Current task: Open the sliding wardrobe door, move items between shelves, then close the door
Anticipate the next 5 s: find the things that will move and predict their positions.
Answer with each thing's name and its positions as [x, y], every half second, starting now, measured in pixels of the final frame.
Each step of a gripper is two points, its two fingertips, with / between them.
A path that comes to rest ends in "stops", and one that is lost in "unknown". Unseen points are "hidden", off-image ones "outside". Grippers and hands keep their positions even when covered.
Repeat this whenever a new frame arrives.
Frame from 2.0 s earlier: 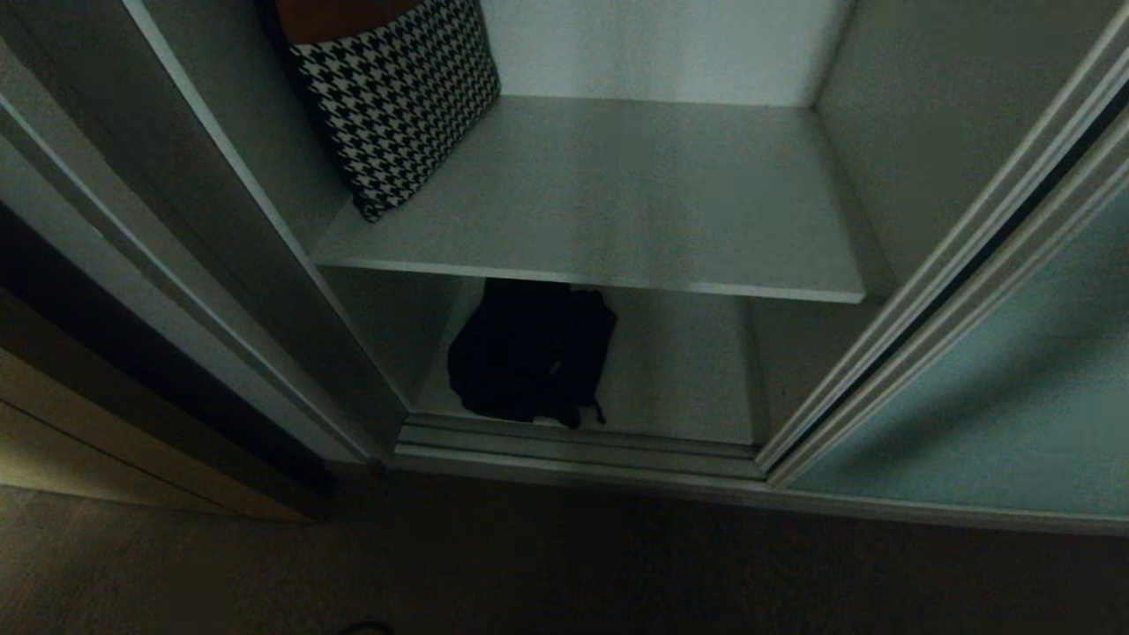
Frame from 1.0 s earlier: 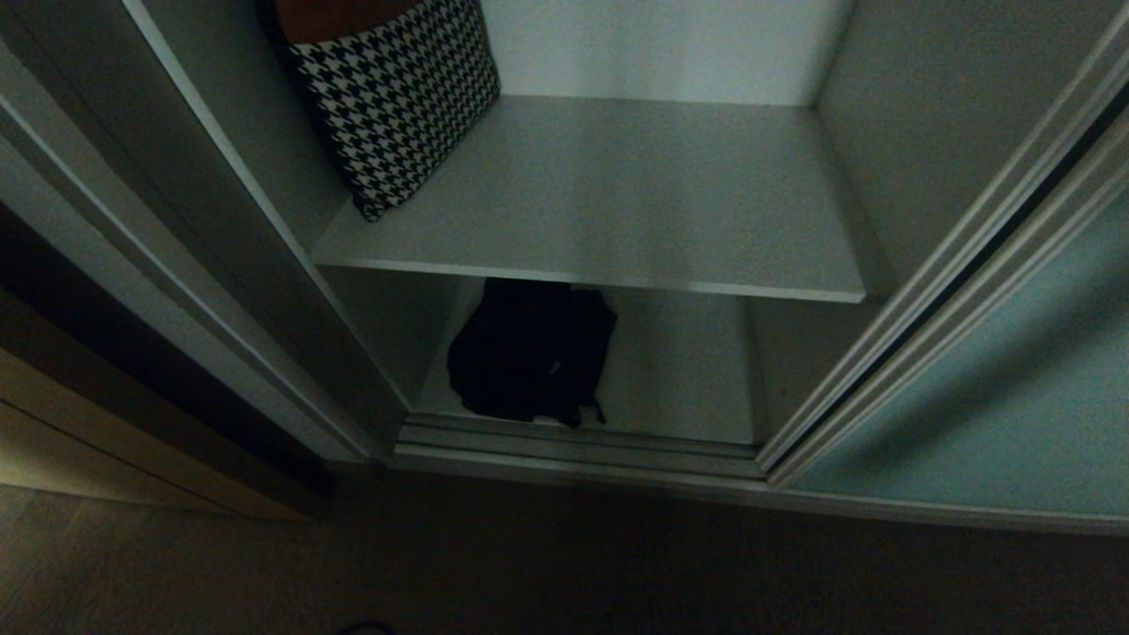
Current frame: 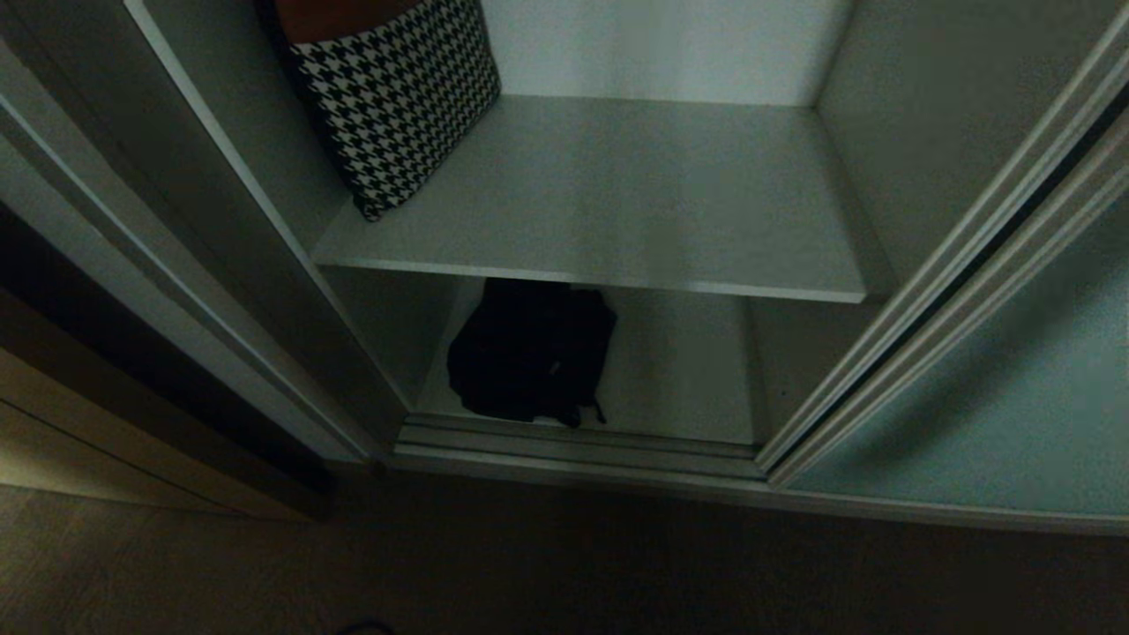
pale blue sliding wardrobe door: [1013, 381] [1013, 381] [1013, 381] [1013, 381] [1012, 379] [1007, 368] [994, 337] [978, 306] [965, 292] stops
robot's right gripper: outside outside outside outside outside outside [1047, 144]/[1047, 146] [1049, 141]/[1047, 144] outside [1082, 21]/[1083, 21] [966, 29]/[967, 30]

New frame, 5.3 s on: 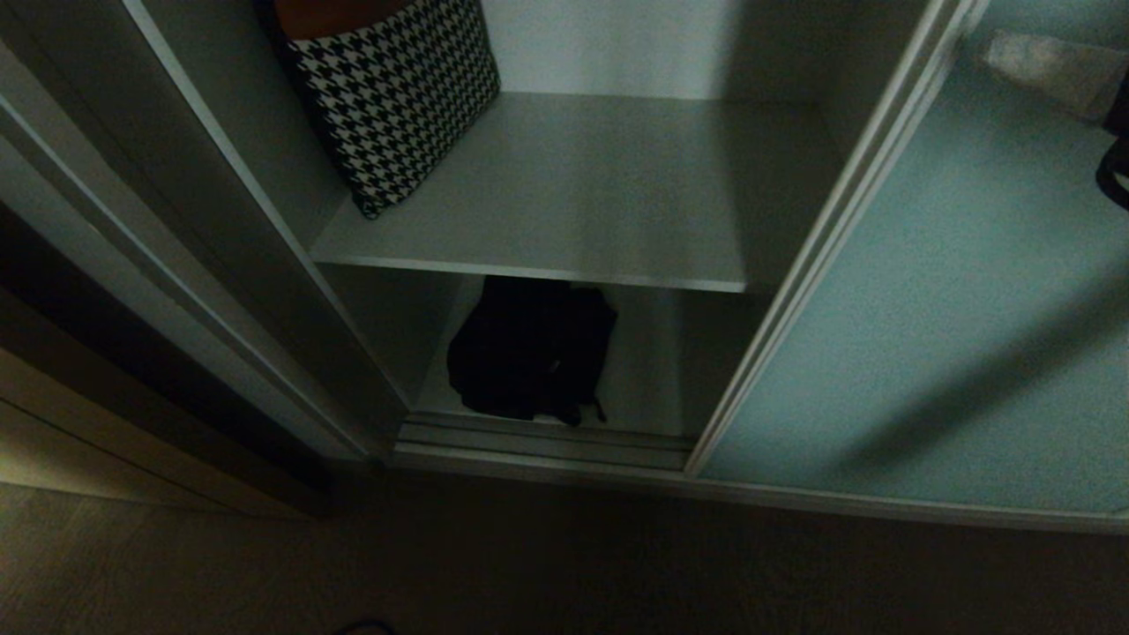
pale blue sliding wardrobe door: [961, 286] [961, 286] [960, 285] [946, 278] [923, 269] [879, 258] [830, 248] [797, 239] [772, 234] [757, 230] [751, 228]
robot's right gripper: [1011, 9]/[1011, 10] [1022, 22]/[1024, 22] [972, 56]/[974, 56] [934, 79]/[936, 80] [828, 101]/[829, 102] [703, 75]/[705, 75] [950, 37]/[951, 38] outside outside stops

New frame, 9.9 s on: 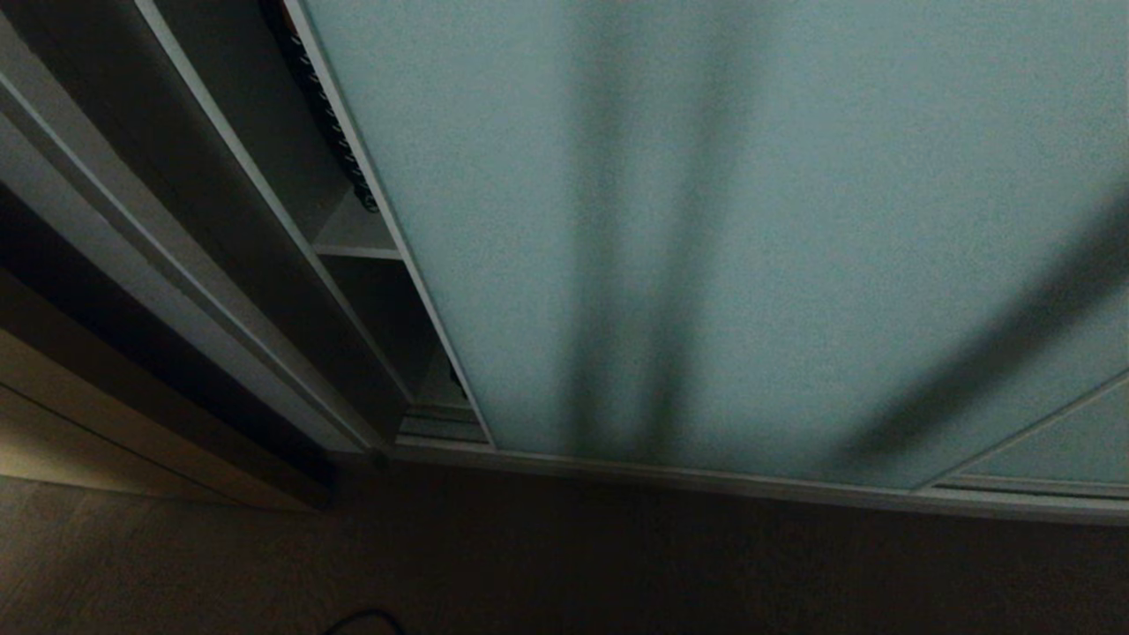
pale blue sliding wardrobe door: [753, 226] [750, 225] [747, 224] [727, 221] [705, 217] [683, 213] [666, 208] [658, 206] stops

